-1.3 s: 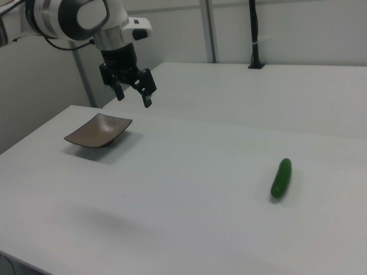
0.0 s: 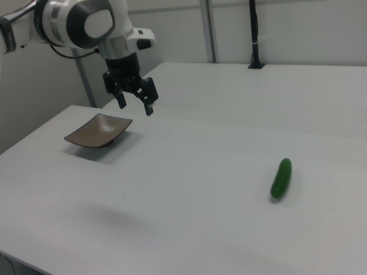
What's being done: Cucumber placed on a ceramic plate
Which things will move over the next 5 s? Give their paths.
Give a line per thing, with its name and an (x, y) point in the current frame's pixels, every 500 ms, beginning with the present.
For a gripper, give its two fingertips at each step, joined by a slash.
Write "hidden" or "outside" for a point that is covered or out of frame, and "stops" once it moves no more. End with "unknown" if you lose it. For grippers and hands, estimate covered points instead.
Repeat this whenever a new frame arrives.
green cucumber: (282, 179) (282, 179) (282, 179) (282, 179) (282, 179) (282, 179) (281, 179) (279, 177) (259, 155) (239, 132) (195, 121)
gripper: (149, 114)/(125, 107) (168, 116)/(143, 111) (203, 122)/(177, 118) (244, 129)/(217, 125) (276, 151)/(249, 147) (291, 168)/(263, 164) (293, 179)/(267, 176) (288, 181)/(275, 180) (288, 174)/(275, 174) (253, 140)/(239, 140) (206, 125)/(193, 124)

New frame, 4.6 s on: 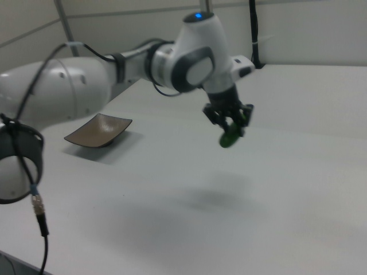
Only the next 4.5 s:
green cucumber: (236, 129) (187, 119) (147, 112) (117, 109) (100, 114) (100, 127) (102, 131) stops
gripper: (244, 136)/(231, 135) (198, 123)/(185, 123) (147, 117)/(136, 115) (118, 109)/(109, 106) (105, 118)/(96, 114) (104, 131)/(96, 126) (107, 124)/(90, 115) (113, 99)/(95, 89) (102, 103)/(87, 92) (115, 117)/(93, 109)

